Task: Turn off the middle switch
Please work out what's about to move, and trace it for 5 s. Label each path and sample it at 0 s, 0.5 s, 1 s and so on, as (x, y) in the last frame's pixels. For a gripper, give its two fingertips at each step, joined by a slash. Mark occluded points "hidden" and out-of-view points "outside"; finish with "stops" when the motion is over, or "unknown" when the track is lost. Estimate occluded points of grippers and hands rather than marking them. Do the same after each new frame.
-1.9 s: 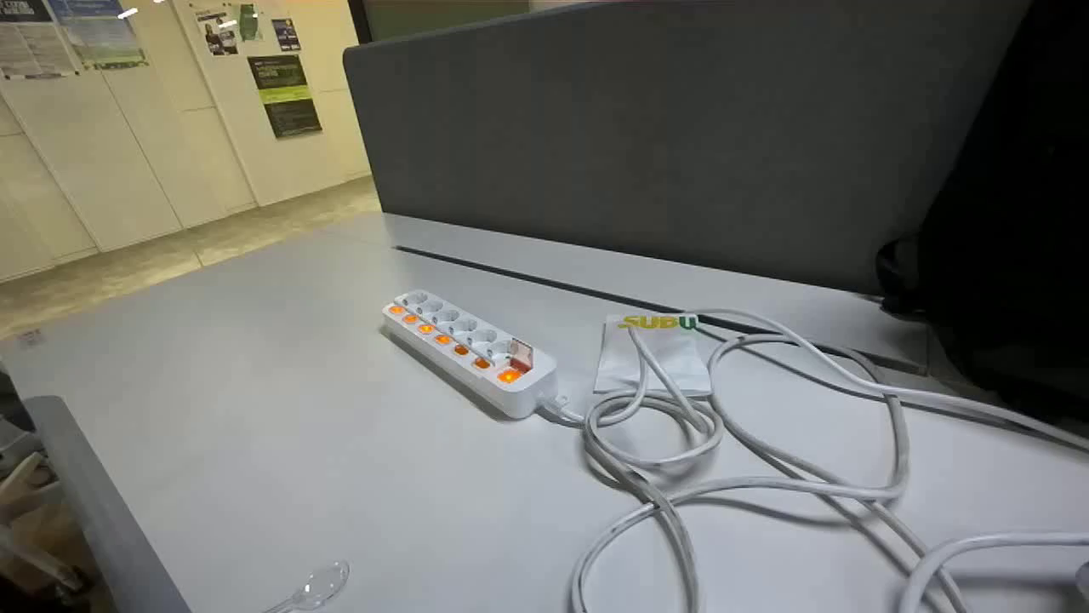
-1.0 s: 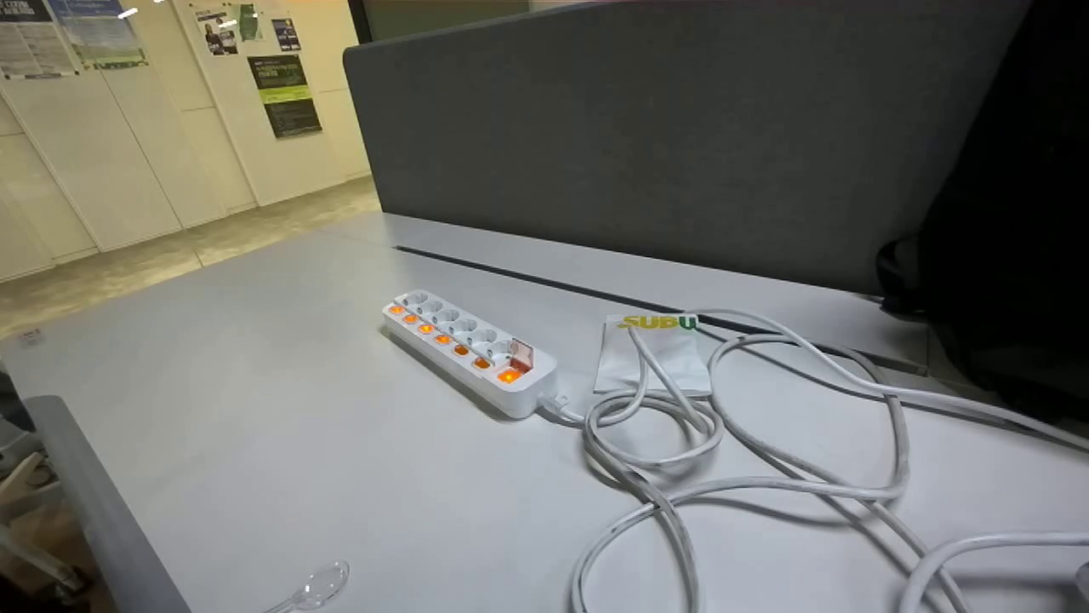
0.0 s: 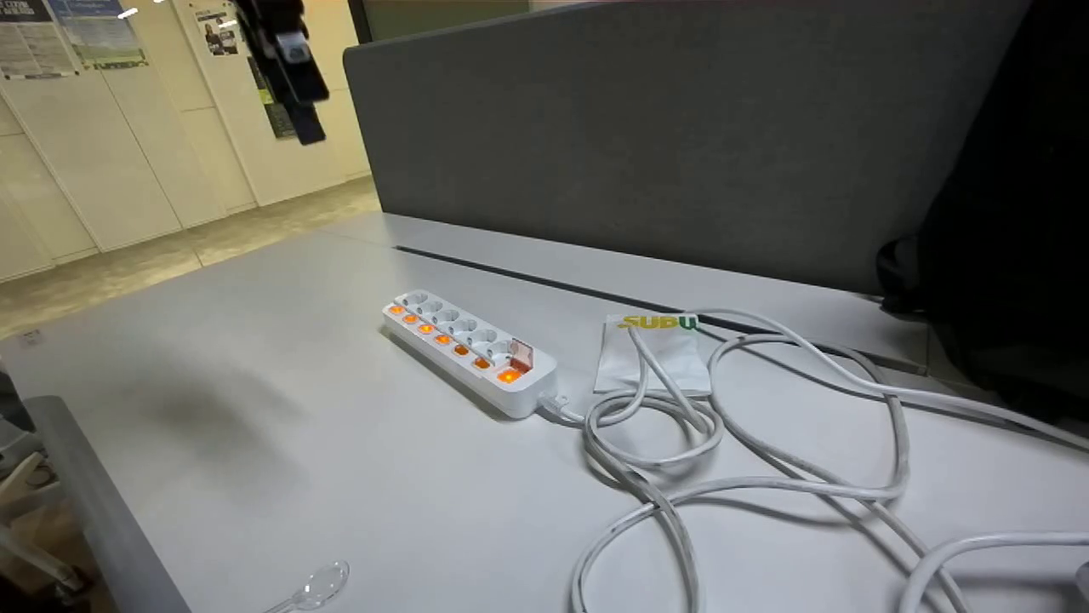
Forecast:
gripper: (321, 104)/(317, 140) (380, 201)/(375, 199) (391, 250)/(391, 250) (397, 260)/(396, 260) (423, 297)/(423, 297) (440, 310)/(440, 310) (443, 317)/(443, 317) (434, 333)/(434, 332) stops

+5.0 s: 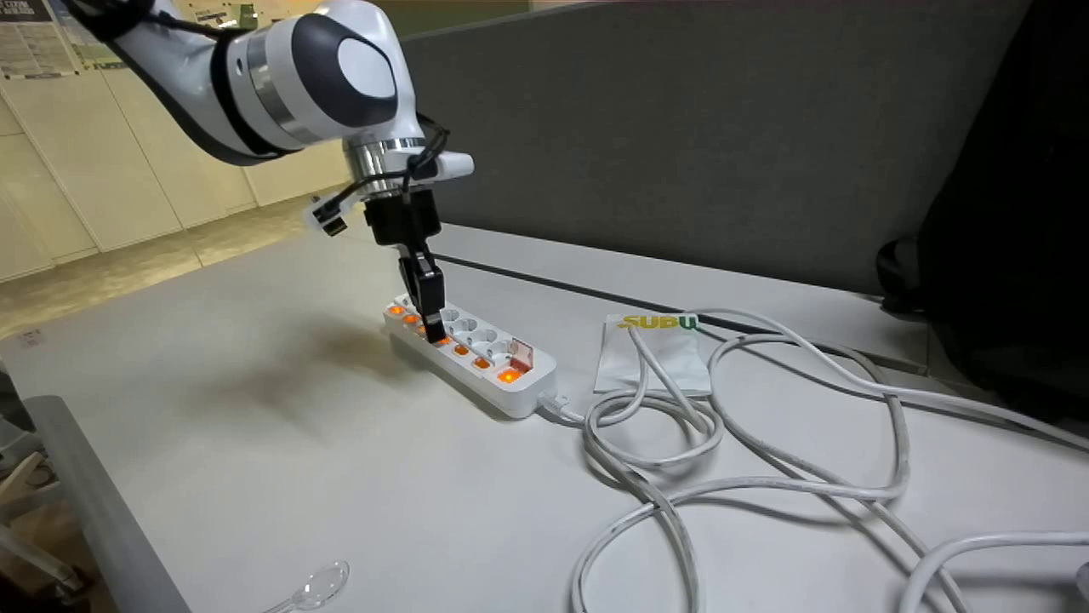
white power strip with orange switches: (470, 352) (470, 352) (470, 352) (470, 353) (470, 354) (450, 375) stops
gripper: (438, 339)/(437, 339) (443, 336)/(443, 336) (443, 337)/(442, 337) (437, 337)/(437, 336) (436, 337)/(436, 336) (411, 365)/(411, 365) (411, 366)/(411, 366) (420, 305)/(420, 305) (399, 320)/(399, 320) (416, 340)/(416, 340) (429, 346)/(429, 346)

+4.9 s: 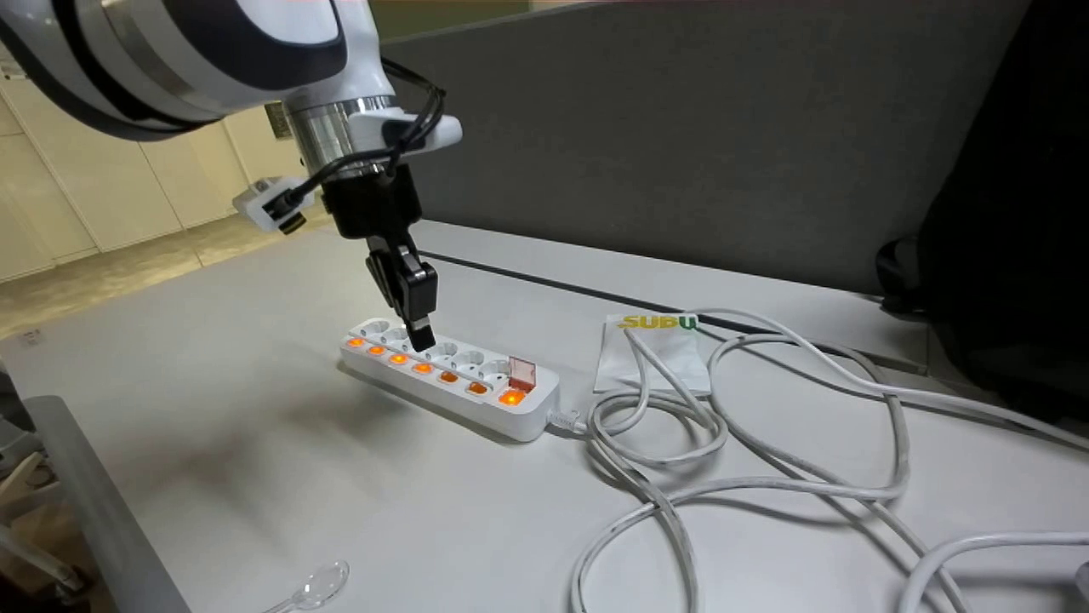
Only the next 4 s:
gripper: (426, 345)/(425, 345) (438, 347)/(438, 346) (427, 356)/(426, 356) (421, 360)/(421, 360) (418, 364)/(418, 364) (417, 368)/(417, 368) (417, 368)/(417, 368) (421, 367)/(421, 367) (428, 366)/(428, 365)

